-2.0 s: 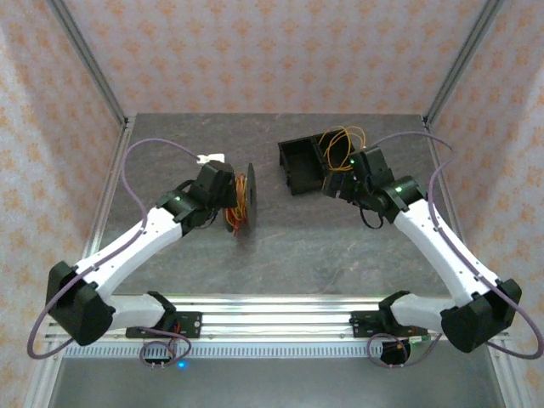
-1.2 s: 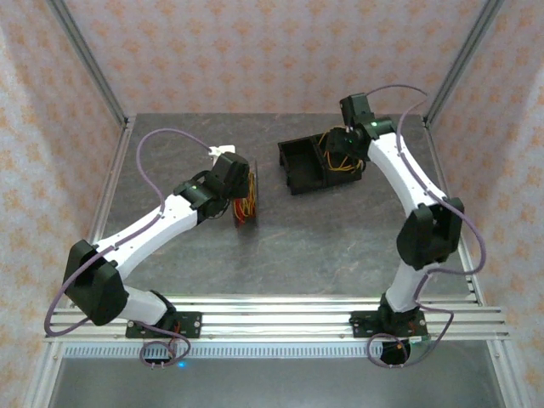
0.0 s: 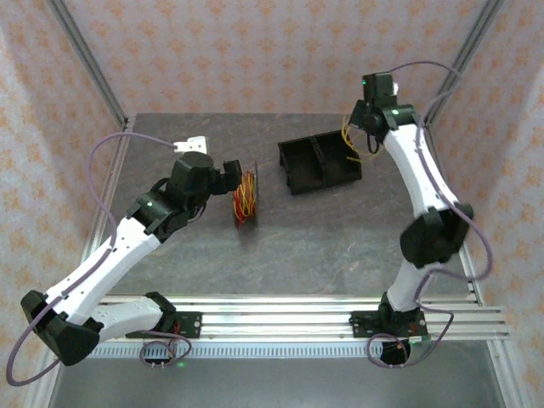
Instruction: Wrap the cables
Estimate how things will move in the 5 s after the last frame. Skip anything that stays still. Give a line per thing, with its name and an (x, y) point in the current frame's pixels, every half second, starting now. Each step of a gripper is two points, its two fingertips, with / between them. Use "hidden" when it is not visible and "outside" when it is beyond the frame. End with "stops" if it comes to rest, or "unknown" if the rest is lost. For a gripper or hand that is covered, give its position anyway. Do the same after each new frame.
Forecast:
yellow cable: (360, 139) (344, 119) (330, 134) (317, 153) (304, 170) (307, 169) (310, 161) (313, 158) (317, 155) (326, 165) (317, 166)
robot's left gripper: (198, 168)/(232, 164) (202, 155)/(230, 152) (229, 138)/(251, 134) (264, 126)/(269, 125) (244, 132)/(244, 132) (247, 143)/(247, 143) (252, 153)/(266, 156) (260, 160)/(281, 159) (273, 167)/(273, 167) (235, 172)/(244, 176) (201, 169)/(236, 175)
robot's right gripper: (366, 118)/(366, 118) (365, 112)/(365, 112) (335, 123)/(336, 123) (320, 142)/(320, 142) (320, 158)/(320, 158) (332, 156)/(332, 156) (334, 141)/(335, 141) (333, 132)/(333, 132) (343, 136)/(343, 136) (355, 144)/(355, 144) (341, 142)/(341, 142)

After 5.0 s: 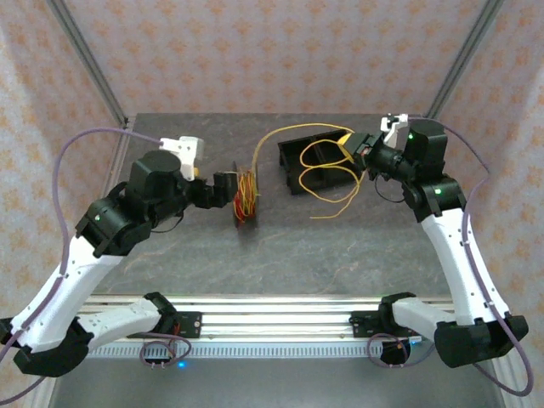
yellow cable: (316, 166) (301, 166) (293, 169) (290, 166) (288, 163) (287, 162) (287, 163) (288, 167) stops
robot's left gripper: (198, 170)/(233, 175) (180, 199)/(215, 196) (190, 167)/(224, 162) (201, 163)/(235, 162) (213, 169)/(236, 170) (216, 172)/(237, 172) (215, 172)/(239, 173) (216, 171)/(239, 172) (222, 171)/(236, 172) stops
robot's right gripper: (340, 142)/(340, 142) (321, 151)/(321, 151) (317, 146)/(317, 147) (311, 147)/(311, 147) (308, 143)/(308, 143) (308, 144)/(308, 144) (307, 147)/(307, 147) (308, 152)/(308, 152) stops

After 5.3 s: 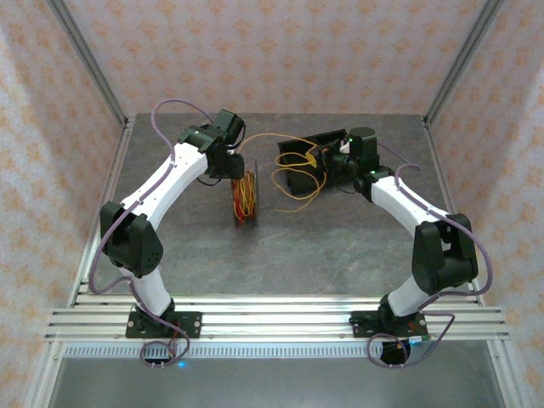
grey spool wound with red and yellow wire: (246, 195) (246, 195) (244, 195) (240, 197) (231, 190) (226, 179) (224, 176) (222, 172) (221, 163) (216, 155) (214, 149)
yellow cable: (289, 168) (289, 169) (287, 169) (286, 171) (282, 176) (273, 187) (273, 188) (274, 193) (270, 207) (248, 201) (250, 190)
robot's left gripper: (223, 172)/(236, 173) (225, 174)/(236, 175) (227, 175)/(235, 175) (231, 174)/(232, 174) (210, 168)/(210, 168) (199, 159)/(199, 159) (196, 161)/(197, 161) (202, 161)/(202, 161) (192, 149)/(192, 148) (190, 150)/(190, 150) (183, 145)/(184, 144)
robot's right gripper: (307, 154)/(308, 154) (307, 157)/(307, 157) (304, 154)/(304, 154) (304, 159)/(304, 159) (303, 166)/(303, 167) (276, 188)/(277, 188) (284, 171)/(284, 171) (285, 183)/(285, 183) (269, 199)/(269, 199) (248, 201)/(255, 202) (263, 196)/(282, 197)

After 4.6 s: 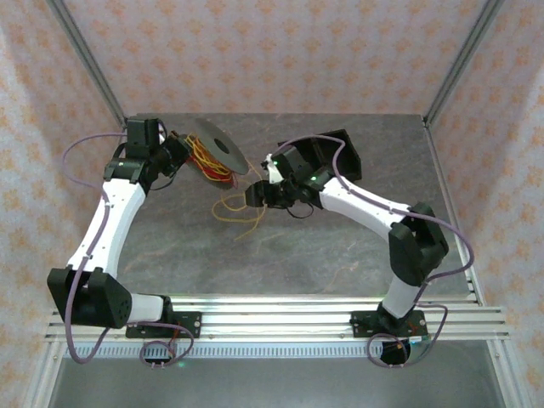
grey spool wound with red and yellow wire: (214, 153) (213, 147) (214, 150) (215, 149) (190, 122) (182, 113) (185, 116) (202, 131) (227, 153) (238, 167) (247, 177)
yellow cable: (242, 200) (253, 187) (255, 188) (255, 188) (254, 190) (263, 186) (278, 179) (278, 160) (272, 127) (273, 90) (277, 75)
robot's left gripper: (188, 149)/(188, 148) (183, 143)/(183, 143) (183, 145)/(183, 145) (183, 144)/(184, 144) (162, 124)/(162, 123) (147, 114)/(147, 113) (154, 105)/(154, 105) (188, 123)/(189, 123) (217, 140)/(218, 140) (227, 147)/(227, 147) (240, 160)/(241, 160)
robot's right gripper: (247, 201)/(261, 202) (280, 194)/(297, 197) (279, 196)/(290, 199) (266, 191)/(272, 194) (273, 201)/(273, 201) (288, 208)/(288, 208) (305, 195)/(305, 195) (311, 150)/(311, 150) (282, 112)/(282, 112) (298, 59)/(298, 59) (287, 49)/(287, 50)

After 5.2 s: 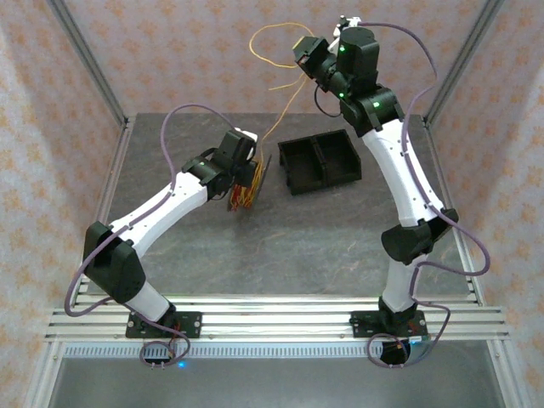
grey spool wound with red and yellow wire: (249, 180) (247, 185) (242, 192) (237, 167) (231, 143) (221, 131) (212, 131) (207, 135) (205, 141) (206, 150) (205, 157)
yellow cable: (280, 75) (291, 87) (304, 110) (306, 125) (306, 136) (292, 144) (274, 156) (257, 168) (248, 178) (251, 186) (249, 195)
robot's left gripper: (241, 165)/(242, 165) (239, 168)/(239, 168) (228, 174)/(228, 174) (216, 162)/(217, 162) (197, 132)/(196, 131) (187, 131)/(187, 131) (170, 136)/(170, 135) (172, 145)/(172, 145) (179, 146)/(179, 146) (177, 157)/(177, 157) (179, 161)/(179, 160)
robot's right gripper: (297, 45)/(297, 45) (310, 57)/(310, 57) (332, 89)/(332, 89) (335, 112)/(336, 112) (328, 128)/(328, 129) (305, 144)/(306, 144) (274, 165)/(275, 165) (273, 169)/(273, 169) (259, 178)/(259, 178) (251, 189)/(251, 189) (249, 196)/(249, 196)

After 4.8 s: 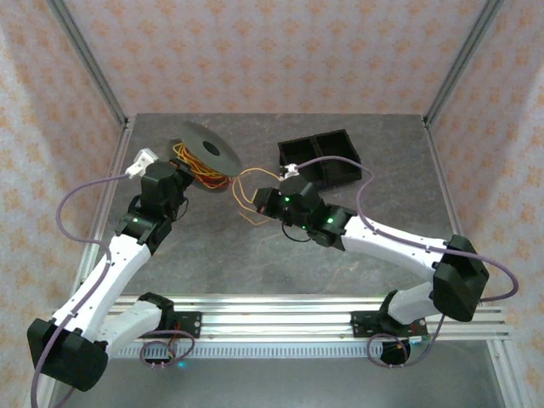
grey spool wound with red and yellow wire: (205, 156) (205, 158) (207, 161) (213, 165) (219, 160) (226, 165) (240, 179) (243, 185) stops
yellow cable: (252, 192) (244, 199) (248, 202) (257, 207) (267, 199) (281, 201) (285, 229) (292, 235) (299, 234) (306, 233) (310, 230)
robot's left gripper: (180, 162)/(180, 161) (180, 163)/(181, 163) (181, 162)/(182, 162) (188, 166)/(188, 165) (191, 153)/(191, 152) (193, 153)/(193, 152) (210, 161)/(210, 161) (214, 165)/(215, 165) stops
robot's right gripper: (255, 195)/(256, 195) (239, 198)/(240, 198) (238, 201)/(252, 202) (282, 184)/(301, 187) (313, 188)/(328, 196) (320, 169)/(334, 176) (318, 168)/(331, 168) (312, 186)/(327, 177) (312, 194)/(326, 184) (314, 200)/(328, 188) (309, 203)/(319, 194)

